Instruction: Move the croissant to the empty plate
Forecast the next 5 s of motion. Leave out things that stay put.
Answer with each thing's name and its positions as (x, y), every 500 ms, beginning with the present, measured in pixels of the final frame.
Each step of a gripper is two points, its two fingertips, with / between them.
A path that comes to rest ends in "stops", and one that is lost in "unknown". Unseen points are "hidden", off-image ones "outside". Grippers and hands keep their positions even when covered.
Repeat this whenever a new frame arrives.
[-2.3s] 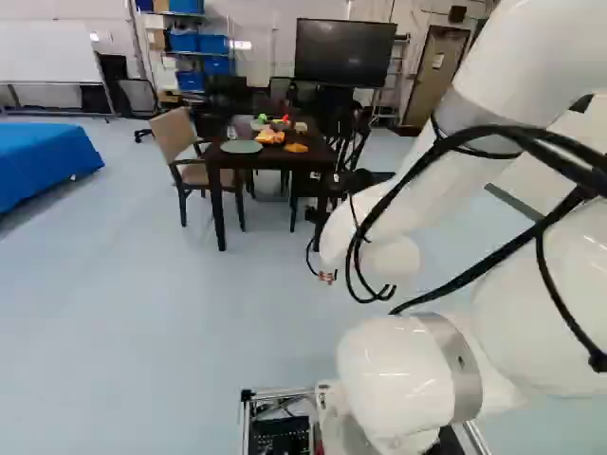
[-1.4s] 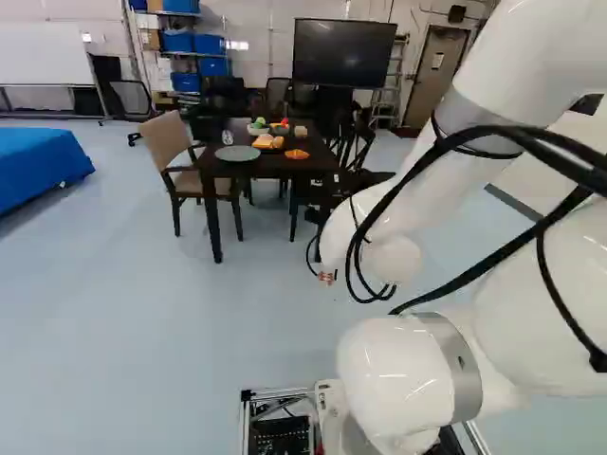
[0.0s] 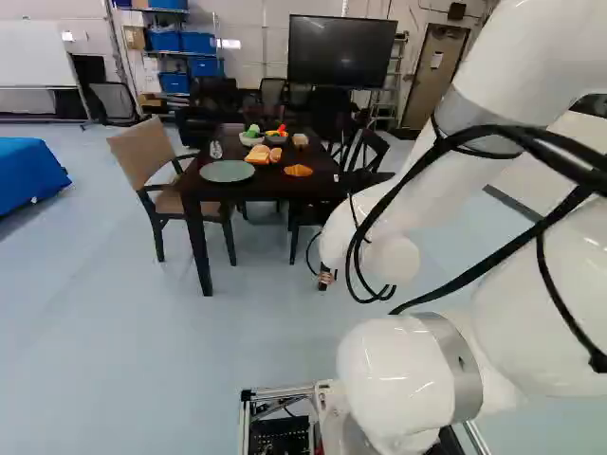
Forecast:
croissant: (298, 171) (300, 175) (303, 179) (305, 184) (306, 188) (308, 193) (309, 198) (310, 200) stops
robot's right gripper: (313, 209)/(354, 208) (313, 209)/(354, 208) (313, 209)/(354, 208) (313, 209)/(354, 208) (313, 209)/(354, 208) (313, 209)/(354, 208) (313, 209)/(354, 208) (313, 209)/(354, 208) (313, 209)/(354, 208) (312, 196)/(352, 195) (306, 189)/(345, 189)

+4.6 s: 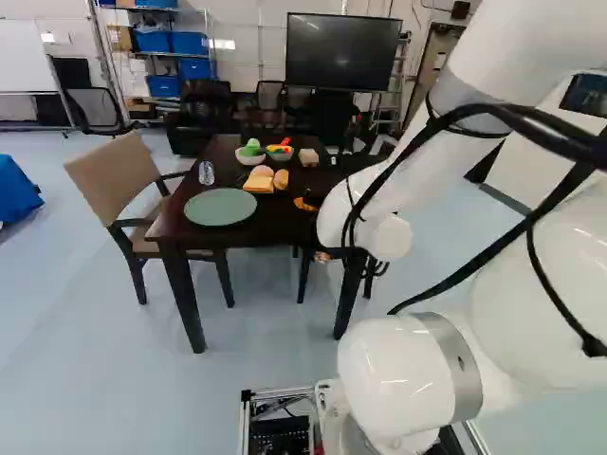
robot's right gripper: (311, 193)/(351, 193) (305, 189)/(344, 189) (302, 191)/(339, 190) (301, 192)/(337, 191) (301, 193)/(337, 191) (302, 193)/(338, 192) (303, 192)/(339, 190) (304, 190)/(340, 188) (303, 191)/(338, 189) (303, 192)/(337, 188) (305, 195)/(335, 185)

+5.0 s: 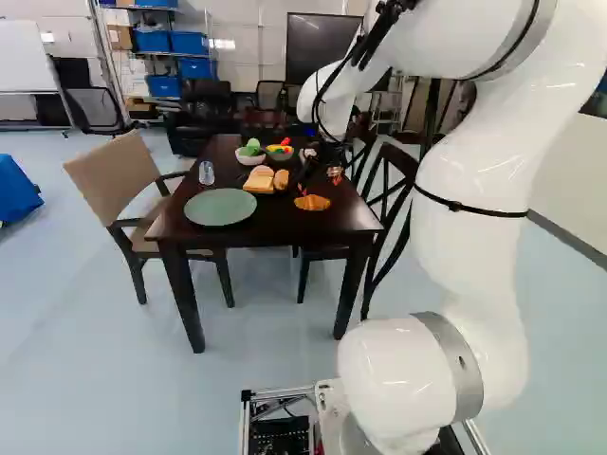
robot's right gripper: (305, 195)/(335, 185) (308, 198)/(332, 182) (312, 200)/(328, 180) (316, 202)/(323, 178) (319, 202)/(320, 178) (316, 201)/(316, 177) (315, 205)/(316, 181) (315, 210)/(315, 186) (315, 210)/(315, 187) stops

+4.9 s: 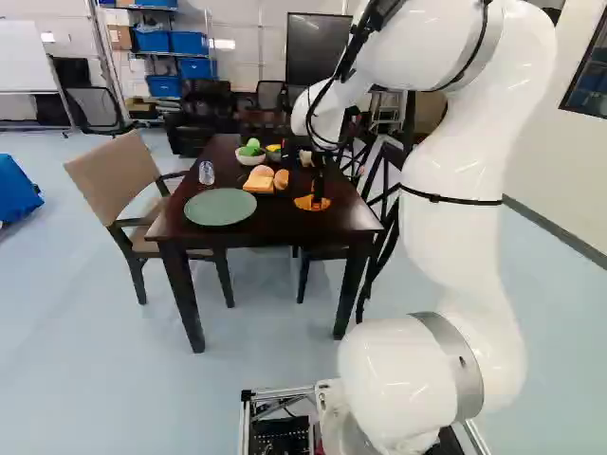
croissant: (312, 203) (312, 203) (312, 202) (313, 200) (313, 197) (314, 188) (309, 177) (296, 167) (281, 164) (267, 165) (252, 166)
robot's right gripper: (314, 211)/(315, 191) (314, 210)/(314, 195) (314, 209)/(314, 196) (314, 209)/(314, 196) (315, 202)/(315, 189) (316, 193)/(316, 180) (311, 183)/(312, 169) (297, 171)/(297, 157) (283, 169)/(282, 155) (268, 169)/(267, 154) (254, 171)/(252, 155)

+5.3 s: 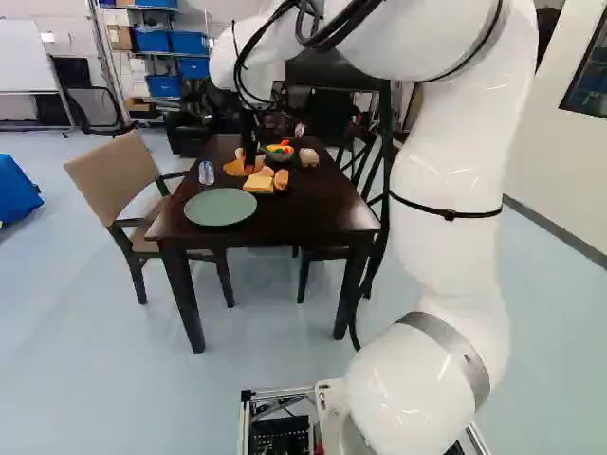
croissant: (244, 167) (236, 173) (231, 182) (229, 191) (230, 199) stops
robot's right gripper: (247, 174)/(244, 158) (241, 178)/(238, 164) (235, 187)/(231, 173) (231, 195)/(228, 182) (232, 204)/(229, 191) (234, 206)/(228, 184) (235, 200)/(229, 176) (248, 192)/(243, 167) (263, 182)/(258, 157) (277, 179)/(274, 153) (292, 180)/(290, 154)

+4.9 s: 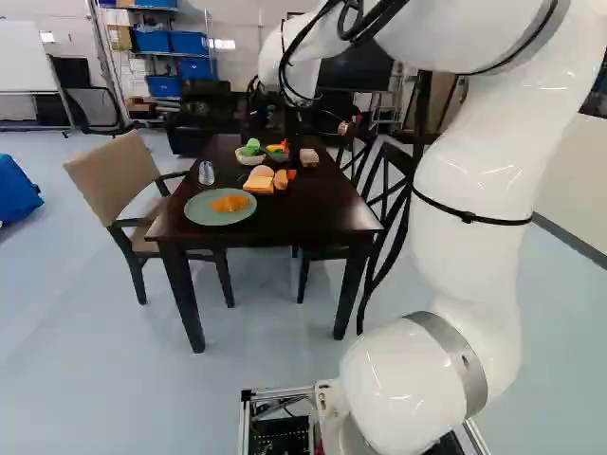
robot's right gripper: (289, 179)/(287, 154) (304, 181)/(303, 156) (320, 184)/(320, 159) (333, 190)/(334, 163) (349, 196)/(351, 168) (348, 196)/(351, 168) (344, 199)/(350, 170) (338, 202)/(350, 173) (330, 206)/(350, 178) (322, 208)/(350, 185) (317, 209)/(351, 192)

